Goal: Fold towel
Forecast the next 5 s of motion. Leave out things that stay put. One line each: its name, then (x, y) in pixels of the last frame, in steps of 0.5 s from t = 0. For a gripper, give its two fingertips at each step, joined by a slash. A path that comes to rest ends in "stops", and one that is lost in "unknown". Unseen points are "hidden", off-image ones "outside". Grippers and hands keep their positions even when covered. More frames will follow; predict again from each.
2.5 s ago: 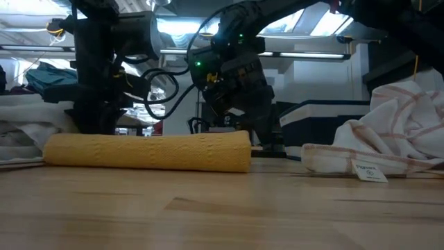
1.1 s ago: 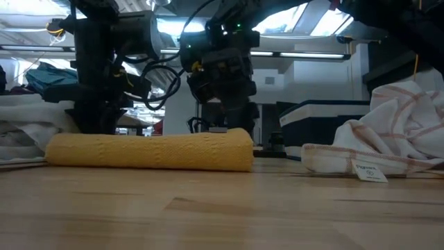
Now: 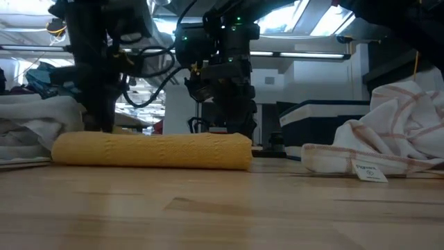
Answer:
yellow towel: (153, 150) (158, 144) (162, 140) (166, 134) (170, 130) (174, 132) (177, 135) (177, 149) (177, 149) (177, 149) (187, 149)
robot's left gripper: (109, 130)/(108, 130) (116, 122)/(116, 122) (123, 111)/(123, 111) (115, 95)/(115, 95) (120, 89)/(120, 89) (127, 94)/(127, 94) (137, 102)/(137, 103) (149, 109)/(151, 111) (148, 121)/(150, 121) (118, 119)/(118, 119) (112, 111)/(112, 111)
robot's right gripper: (234, 145)/(235, 145) (213, 114)/(214, 114) (215, 111)/(215, 111) (217, 104)/(217, 104) (208, 85)/(208, 85) (212, 97)/(212, 97) (220, 99)/(220, 99) (222, 98)/(228, 97) (204, 111)/(212, 114) (200, 144)/(208, 146) (196, 138)/(204, 139)

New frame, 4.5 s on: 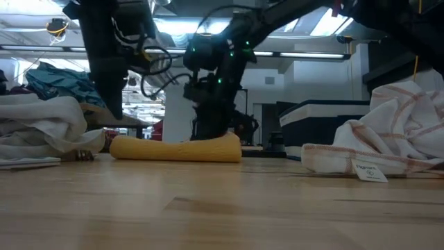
yellow towel: (177, 149) (187, 149) (197, 149) stops
plain white towel: (41, 128) (41, 128) (41, 128) (41, 128) (42, 128) (44, 129) (51, 130) stops
folded towel with dark stripe: (27, 163) (27, 163) (27, 163) (28, 163) (30, 163) (33, 163) (43, 164) stops
robot's left gripper: (118, 119)/(118, 119) (112, 111)/(112, 111) (80, 107)/(80, 106) outside (29, 106)/(19, 100) (57, 108)/(59, 106) (99, 103)/(104, 104) (93, 108)/(97, 105) (85, 108)/(87, 104) stops
robot's right gripper: (200, 144)/(208, 146) (196, 138)/(204, 139) (177, 124)/(182, 131) (155, 114)/(161, 123) (142, 111)/(149, 121) (134, 112)/(142, 122) (131, 112)/(140, 123) (111, 113)/(123, 120) (104, 141)/(116, 148) (107, 157)/(120, 163) (102, 160)/(113, 166)

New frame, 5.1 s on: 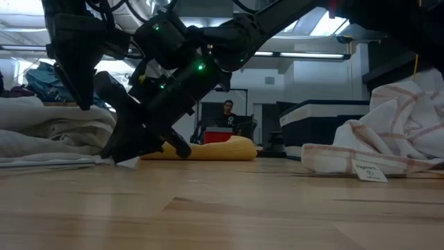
plain white towel: (53, 130) (55, 130) (64, 128) (92, 119) (123, 117) (124, 116) (128, 118) (128, 117) (135, 111) (166, 103) (189, 111)
folded towel with dark stripe: (44, 165) (44, 165) (44, 165) (45, 165) (49, 166) (51, 166) (51, 166) (51, 166) (51, 166) (66, 168) (67, 167)
robot's left gripper: (86, 108)/(88, 104) (85, 108)/(87, 104) (119, 79)/(121, 72) (162, 10)/outside (188, 14)/(187, 6) (198, 49)/(195, 44) (204, 56)/(202, 53) (213, 55)/(210, 52) (218, 83)/(214, 80) (204, 97)/(201, 96) (199, 64)/(199, 64)
robot's right gripper: (104, 164)/(111, 167) (102, 161)/(103, 161) (142, 116)/(142, 116) (186, 33)/(186, 33) (212, 13)/(212, 13) (211, 10)/(211, 10) (223, 17)/(223, 17) (217, 12)/(217, 12) outside outside outside

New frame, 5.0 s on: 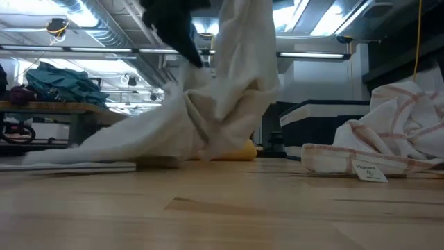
plain white towel: (189, 111) (189, 103) (199, 103) (211, 104) (209, 106) (207, 108) (207, 107) (206, 105) (201, 101) (197, 97) (188, 91)
robot's left gripper: (199, 64)/(199, 64) (197, 7)/(197, 6) (203, 2)/outside outside outside outside outside outside outside outside outside

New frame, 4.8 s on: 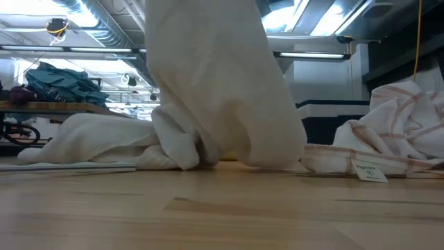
plain white towel: (194, 94) (179, 85) (137, 93) (95, 101) (74, 115) (69, 125) (70, 125) (72, 125) (74, 123) (74, 123) (91, 106)
robot's right gripper: outside outside outside/(207, 31) outside/(179, 37) (153, 4)/(154, 40) (132, 39)/(141, 57) (125, 97)/(135, 109) (139, 113)/(149, 123) (110, 90)/(120, 110) (108, 106)/(118, 123) (114, 116)/(115, 118)

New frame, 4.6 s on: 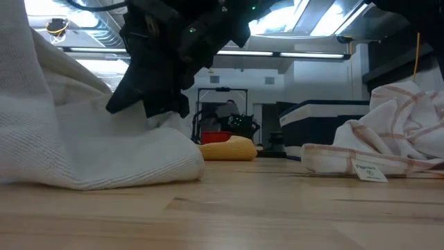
plain white towel: (74, 124) (95, 102) (117, 81) (131, 73) (131, 69) (132, 71) (142, 73) (140, 73) (148, 75) (140, 81) (136, 86)
robot's right gripper: (110, 112)/(119, 123) (117, 108)/(117, 109) (168, 3)/(168, 3) outside outside outside outside outside outside outside outside

